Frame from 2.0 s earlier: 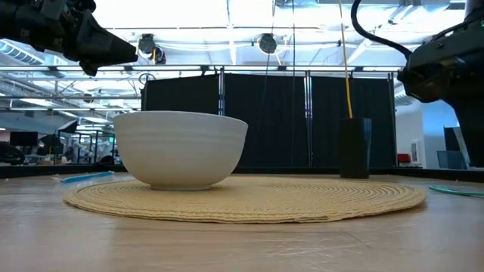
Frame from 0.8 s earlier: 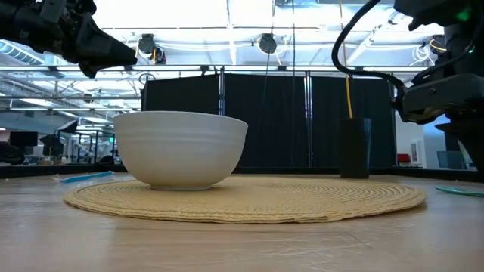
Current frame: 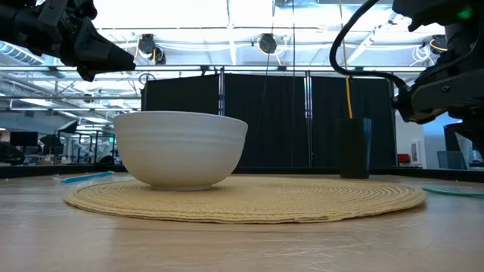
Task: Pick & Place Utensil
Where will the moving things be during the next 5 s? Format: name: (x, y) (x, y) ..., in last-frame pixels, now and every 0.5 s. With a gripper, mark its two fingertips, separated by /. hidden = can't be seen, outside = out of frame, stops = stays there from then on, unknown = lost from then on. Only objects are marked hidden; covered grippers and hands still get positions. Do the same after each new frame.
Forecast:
gold spoon with green handle: (463, 194) (452, 181) (445, 176) (419, 144) (359, 81) (290, 46) (232, 54) (193, 73) (187, 78) (185, 85) (188, 97)
robot's right gripper: outside (480, 201)/(480, 201) (456, 192)/(456, 192) (403, 157)/(403, 157) (334, 82)/(334, 82) (273, 24)/(273, 24) (225, 42)/(225, 42) (184, 72)/(184, 72) (187, 84)/(187, 85) (183, 91)/(183, 91) (185, 103)/(185, 103)

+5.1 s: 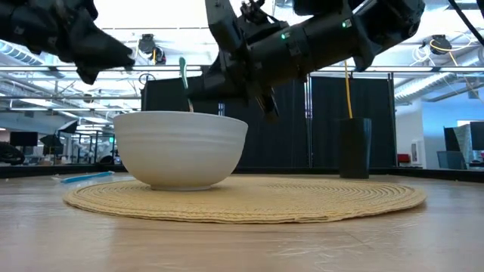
gold spoon with green handle: (188, 100) (184, 74) (185, 71) (188, 73) (196, 79) (208, 76) (163, 88) hidden hidden hidden hidden
robot's left gripper: (135, 61)/(132, 52) (155, 25)/(147, 10) (185, 44)/(181, 31) (205, 39)/(203, 29) (204, 37)/(204, 37) (203, 36)/(203, 36) (200, 42)/(200, 42) (200, 51)/(200, 51) (203, 60)/(203, 60) (200, 52)/(200, 51) (169, 78)/(168, 74)
robot's right gripper: (186, 105)/(186, 105) (181, 78)/(181, 78) (183, 74)/(183, 74) (183, 77)/(183, 77) (192, 76)/(193, 76) (192, 70)/(192, 70) (200, 59)/(207, 62) (217, 30)/(228, 34) (266, 4)/(276, 6) (305, 61)/(312, 64) (360, 116)/(362, 122)

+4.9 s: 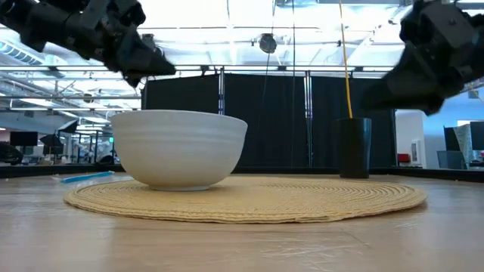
robot's left gripper: (177, 71)/(176, 68) (154, 89)/(152, 85) (149, 92)/(146, 87) (155, 78)/(152, 73) (158, 72)/(156, 66) stops
robot's right gripper: (354, 111)/(356, 117) (366, 109)/(368, 113) (358, 71)/(363, 75) (352, 45)/(358, 49) (346, 85)/(357, 88) (350, 111)/(361, 113) (356, 124)/(367, 124) (358, 139)/(368, 139) (359, 135)/(362, 135) stops

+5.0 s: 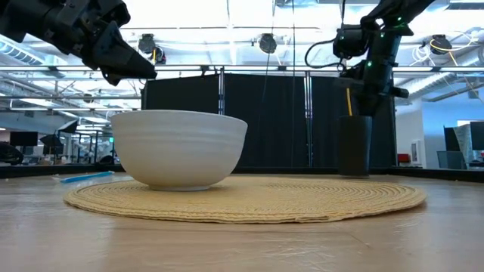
tall black cup: (355, 146) (359, 123) (346, 102) (321, 63) (301, 50) (297, 76) (301, 101) (303, 120) (302, 125) stops
robot's right gripper: (360, 132)/(360, 132) (367, 111)/(367, 111) (355, 95)/(355, 95) (333, 60)/(333, 60) (305, 46)/(305, 46) (298, 70)/(298, 70) (298, 94)/(298, 94) (299, 110)/(299, 110) (299, 111)/(299, 111) (300, 111)/(300, 111) (299, 117)/(299, 118)

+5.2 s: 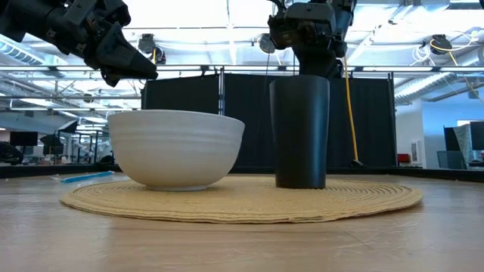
blue straw: (86, 178) (86, 178) (86, 178) (86, 178) (86, 178) (86, 178) (81, 177) (59, 176) (62, 174) (99, 147) (144, 97)
robot's left gripper: (158, 75)/(156, 69) (158, 75)/(156, 69) (137, 107)/(141, 104) (99, 130)/(106, 130) (109, 151)/(120, 150) (102, 170)/(113, 170) (102, 178)/(108, 178) (103, 178)/(103, 178) (106, 174)/(107, 174) (147, 134)/(147, 134) (169, 64)/(169, 64)
robot's right gripper: (298, 116)/(298, 116) (294, 101)/(297, 105) (302, 36)/(306, 44) (309, 22)/(312, 28) (311, 19)/(313, 26) (313, 15)/(314, 22) (313, 15)/(314, 22) (316, 29)/(318, 35) (320, 25)/(322, 31) (315, 18)/(316, 25) (313, 21)/(315, 26)

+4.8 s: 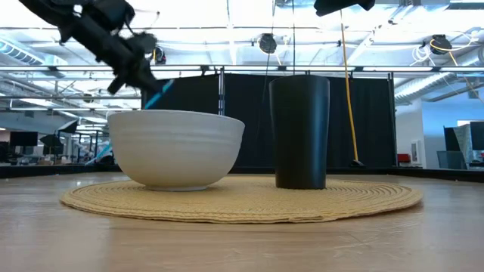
blue straw: (129, 123) (166, 57) (177, 14) (209, 7) (238, 5) (264, 11) (279, 17) (279, 19) (281, 20) stops
robot's left gripper: (162, 95)/(163, 94) (177, 20)/(177, 20) outside outside outside outside outside outside outside outside outside
robot's right gripper: (314, 20)/(316, 25) (316, 24)/(319, 28) (345, 36)/(348, 38) (361, 18)/(361, 19) (382, 51)/(383, 53) (389, 11)/(385, 15) (390, 35)/(388, 37) (390, 35)/(388, 37) (390, 20)/(388, 22) outside outside/(280, 5)

